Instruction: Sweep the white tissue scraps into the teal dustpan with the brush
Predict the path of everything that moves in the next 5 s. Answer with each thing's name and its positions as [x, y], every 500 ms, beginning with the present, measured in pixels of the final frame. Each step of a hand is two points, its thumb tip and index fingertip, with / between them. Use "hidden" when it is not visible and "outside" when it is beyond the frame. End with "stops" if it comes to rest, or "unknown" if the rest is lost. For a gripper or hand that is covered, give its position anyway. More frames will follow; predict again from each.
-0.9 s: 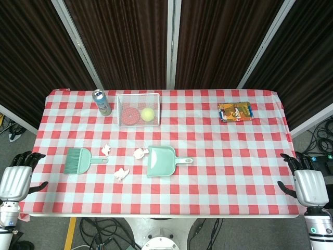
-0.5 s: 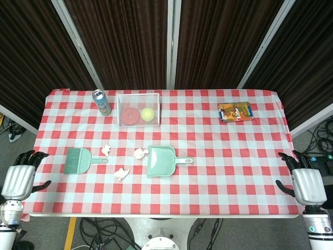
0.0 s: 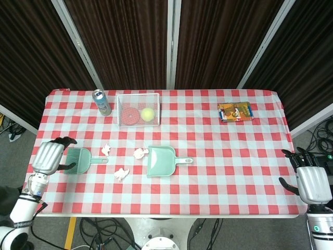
teal hand brush: [82, 161] [82, 161] [82, 161] [82, 161] [83, 160] [83, 157] [82, 158] [82, 159] [81, 158] [87, 154] [107, 153]
left robot hand: [75, 164]/[76, 143] [89, 162]/[93, 147] [94, 166]/[98, 151] [95, 167]/[100, 152] [96, 163]/[100, 151] [96, 159]/[96, 150] [95, 160]/[95, 152] [95, 162]/[95, 154] [95, 160]/[95, 152] [98, 154]/[99, 145] [118, 151]/[118, 143]
right robot hand: [279, 178]/[282, 151] [283, 178]/[286, 150] [284, 178]/[287, 150] [284, 179]/[288, 151] [275, 178]/[276, 151] [236, 173]/[229, 150] [198, 169]/[191, 152] [186, 165]/[180, 153] [182, 163]/[177, 153] [183, 162]/[178, 152] [183, 160]/[177, 151]

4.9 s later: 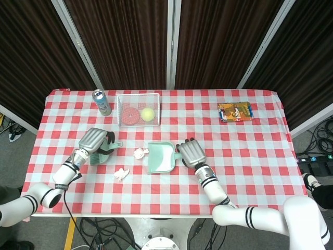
teal hand brush: [101, 152] [127, 157] [123, 161] [120, 168] [130, 164] [139, 161] [148, 160] [158, 160] [157, 159] [141, 158] [115, 156]
teal dustpan: [165, 157] [164, 157] [164, 159] [164, 161] [164, 160] [162, 159] [160, 158] [160, 158] [160, 160] [160, 163] [160, 163]
white tissue scrap: hidden hidden hidden [131, 154] hidden hidden hidden hidden hidden [153, 162] [152, 162]
white tissue scrap: [140, 153] [141, 153] [141, 153] [141, 153] [142, 153] hidden hidden hidden hidden [160, 156] [160, 156]
white tissue scrap: [121, 174] [122, 174] [123, 174] [125, 174] hidden hidden hidden hidden hidden [160, 169] [160, 169]
left robot hand: [113, 150]/[113, 142] [137, 157]/[137, 148] [132, 160]/[132, 151] [128, 166]/[127, 157] [139, 162]/[137, 153] [147, 157]/[145, 149] [156, 156]/[154, 147] [166, 156]/[164, 148] [164, 155]/[162, 147] [149, 157]/[147, 148] [126, 158]/[126, 149]
right robot hand: [183, 160]/[177, 151] [183, 160]/[177, 151] [182, 161]/[176, 151] [182, 161]/[176, 152] [182, 161]/[176, 152] [179, 160]/[174, 151] [177, 160]/[173, 151] [178, 160]/[173, 151] [178, 162]/[173, 150] [181, 164]/[173, 146] [208, 157]/[200, 136]

